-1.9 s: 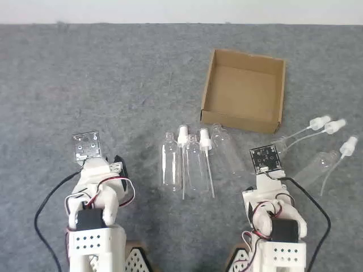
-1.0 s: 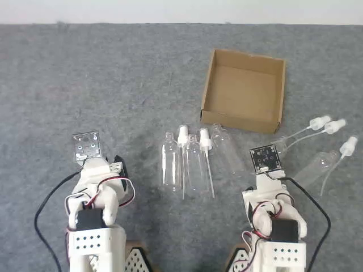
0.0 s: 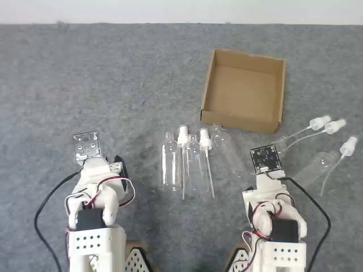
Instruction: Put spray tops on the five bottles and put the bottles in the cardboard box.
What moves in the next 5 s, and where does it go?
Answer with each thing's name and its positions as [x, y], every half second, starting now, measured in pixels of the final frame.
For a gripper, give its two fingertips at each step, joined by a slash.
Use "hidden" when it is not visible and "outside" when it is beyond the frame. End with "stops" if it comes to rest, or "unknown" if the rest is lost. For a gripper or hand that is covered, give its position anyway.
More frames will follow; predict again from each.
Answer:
right gripper: [257, 172]/[262, 171] [259, 165]/[264, 164] [280, 148]/[285, 148] [318, 131]/[323, 133] [334, 139]/[341, 142] [339, 138]/[351, 143] [330, 136]/[344, 142] [341, 140]/[354, 146] [344, 142]/[355, 148] [352, 126]/[361, 130] [266, 101]/[276, 102]

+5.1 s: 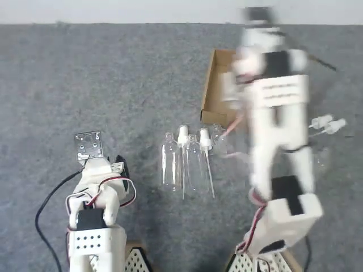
white spray top with tube: hidden hidden [153, 154] [154, 153] [154, 153] [154, 153] [154, 153] [145, 154] [139, 156] [137, 160] [134, 162]
left gripper: [113, 156]/[119, 155] [113, 156]/[119, 155] [113, 155]/[118, 154] [113, 147]/[118, 145] [113, 131]/[119, 130] [130, 125]/[140, 126] [135, 128]/[152, 129] [139, 131]/[153, 133] [140, 134]/[153, 136] [138, 137]/[150, 140] [136, 137]/[148, 140]
right gripper: [243, 96]/[255, 96] [155, 122]/[166, 120] [152, 127]/[165, 126] [197, 112]/[214, 112] [298, 103]/[315, 106] [301, 153]/[320, 158] [308, 158]/[328, 164] [307, 165]/[327, 173] [307, 168]/[327, 177] [309, 165]/[328, 173] [311, 160]/[328, 168]

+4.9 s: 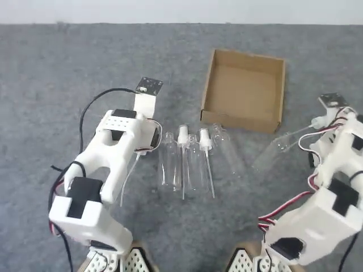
white spray top with tube: [135, 164] [132, 153] [104, 108] [92, 90] [111, 85] [129, 89] [145, 104] [156, 116] [158, 118] [162, 120] [165, 122]
clear plastic bottle: hidden hidden hidden [183, 149] [179, 160] [177, 164] [178, 160] [177, 154] stops
left gripper: [137, 140]/[149, 143] [133, 126]/[144, 128] [95, 78]/[111, 75] [77, 63]/[97, 57] [92, 55]/[112, 49] [111, 61]/[129, 55] [129, 79]/[146, 74] [138, 93]/[157, 91] [135, 98]/[158, 99] [133, 101]/[156, 101] [131, 104]/[154, 104]
right gripper: [311, 162]/[328, 170] [311, 152]/[328, 160] [230, 120]/[251, 112] [163, 152]/[184, 137] [157, 158]/[179, 142] [153, 162]/[176, 145] [151, 154]/[173, 135] [150, 144]/[171, 124] [153, 142]/[173, 122] [155, 143]/[176, 124] [158, 143]/[179, 126]

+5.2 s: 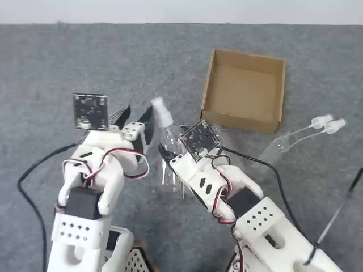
white spray top with tube: [167, 123] [171, 114] [183, 74] [165, 65] [161, 83] [179, 94] [203, 64] [228, 35] [231, 43] stops
clear plastic bottle: [178, 152] [181, 143] [192, 106] [177, 94] [173, 110] [183, 126] [203, 92] [223, 59] [226, 66] stops
left gripper: [130, 105]/[153, 105] [128, 102]/[152, 103] [129, 109]/[155, 114] [145, 121]/[178, 134] [148, 118]/[185, 145] [148, 118]/[184, 143] [143, 118]/[163, 131] [139, 118]/[143, 120] stops
right gripper: [159, 143]/[180, 127] [162, 134]/[185, 118] [169, 94]/[198, 80] [156, 88]/[183, 73] [153, 107]/[179, 92] [160, 108]/[192, 96] [186, 76]/[213, 70] [213, 44]/[234, 44] [217, 49]/[237, 49] stops

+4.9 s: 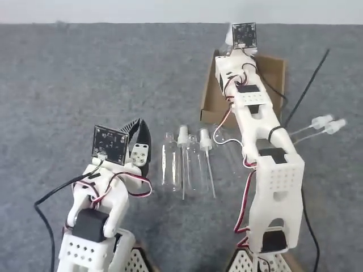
white spray top with tube: [322, 131] [322, 131] [322, 131] [322, 131] [322, 131] [322, 131] [322, 131] [340, 126] hidden hidden [149, 153]
left gripper: [139, 118]/[143, 120] [139, 118]/[143, 120] [139, 118]/[143, 120] [138, 118]/[142, 119] [138, 118]/[142, 119] [138, 118]/[142, 119] [138, 118]/[142, 119] [138, 118]/[142, 119] [99, 110]/[104, 109] [72, 110]/[78, 109] [59, 118]/[65, 117]
right gripper: [216, 50]/[238, 50] [217, 51]/[244, 49] [222, 39]/[250, 38] [257, 54]/[282, 54] [294, 85]/[313, 90] [329, 118]/[341, 130] [332, 122]/[339, 131] [349, 115]/[356, 123] [266, 98]/[276, 100] [196, 106]/[208, 104] [153, 131]/[164, 129]

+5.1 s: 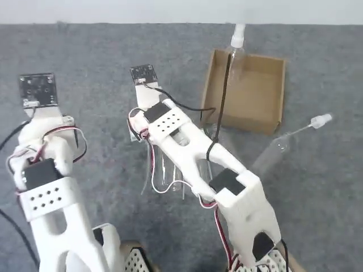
white spray top with tube: [149, 153] [154, 149] [154, 149] [154, 149] [153, 150] [152, 152] [150, 152] [141, 150] [138, 145] stops
clear plastic bottle: [271, 154] [271, 154] hidden [271, 154] [271, 154] [271, 154] [271, 154] [272, 154] [279, 156] [282, 157] [284, 158]
left gripper: [57, 120]/[62, 118] [77, 124]/[82, 124] [115, 125]/[123, 126] [135, 124]/[147, 125] [139, 127]/[153, 129] [143, 129]/[157, 131] [146, 126]/[160, 129] [142, 130]/[154, 133] [138, 124]/[150, 126] stops
right gripper: [144, 137]/[155, 134] [147, 122]/[162, 119] [250, 101]/[265, 101] [289, 119]/[305, 121] [281, 131]/[298, 134] [271, 140]/[289, 143] [273, 136]/[291, 139] [272, 143]/[291, 147] [275, 149]/[294, 154] [274, 151]/[294, 157] [273, 153]/[295, 160]

